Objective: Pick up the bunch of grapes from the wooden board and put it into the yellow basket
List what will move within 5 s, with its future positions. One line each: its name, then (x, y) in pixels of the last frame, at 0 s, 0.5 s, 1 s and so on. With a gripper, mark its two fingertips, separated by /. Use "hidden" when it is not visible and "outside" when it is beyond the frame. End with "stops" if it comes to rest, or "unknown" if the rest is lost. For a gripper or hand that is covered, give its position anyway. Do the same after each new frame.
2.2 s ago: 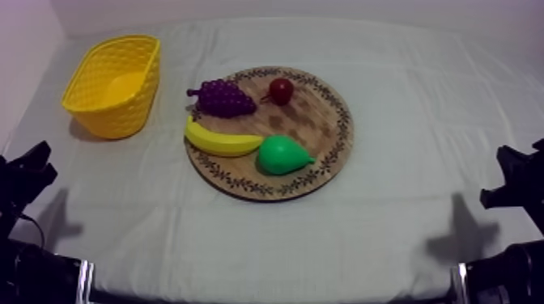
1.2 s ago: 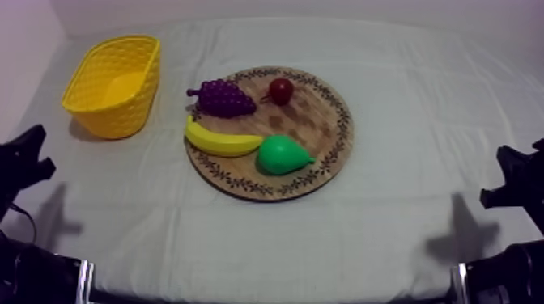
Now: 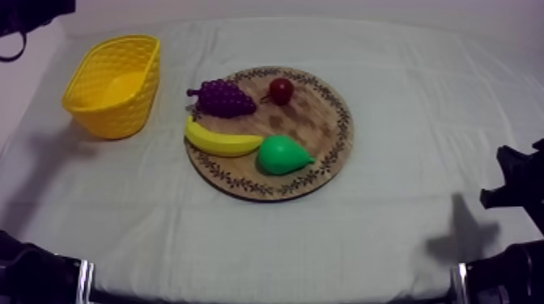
robot's left gripper: (61, 1)/(61, 1) outside outside (212, 16)/(212, 16) (202, 36)/(202, 36) (194, 36)/(207, 67) (194, 42)/(215, 88) (202, 65)/(223, 108) (210, 80)/(229, 118) (214, 86)/(233, 123) (217, 89)/(233, 119)

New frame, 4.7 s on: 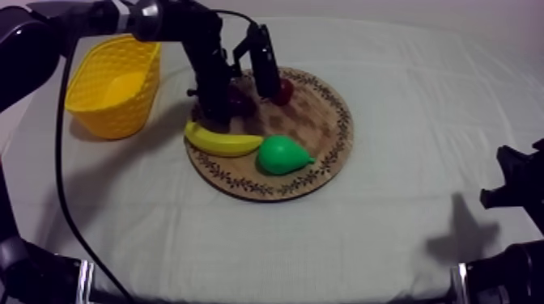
purple bunch of grapes: (224, 98) (224, 96) (223, 93) (196, 77) (169, 60) (123, 54) (65, 54) (84, 59) (104, 63) (115, 71) (121, 82)
robot's left gripper: (215, 86)/(233, 123) (218, 91)/(231, 116) (216, 88)/(231, 114) (214, 79)/(232, 109) (173, 71)/(204, 97) (96, 58)/(131, 67) (51, 60)/(85, 58) (79, 70)/(111, 68) (101, 71)/(132, 70) (105, 69)/(136, 68) (95, 70)/(140, 67)

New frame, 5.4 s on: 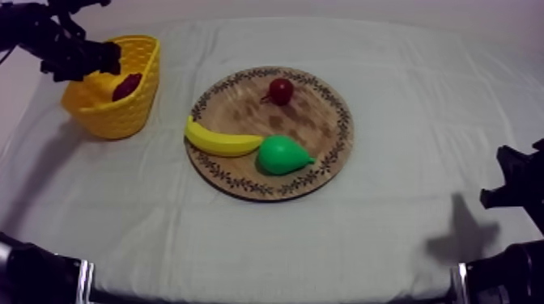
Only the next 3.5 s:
robot's left gripper: (81, 75)/(122, 69) (66, 99)/(85, 95) (61, 147)/(61, 147) (55, 163)/(55, 163) (43, 153)/(43, 153) (42, 142)/(42, 142) stops

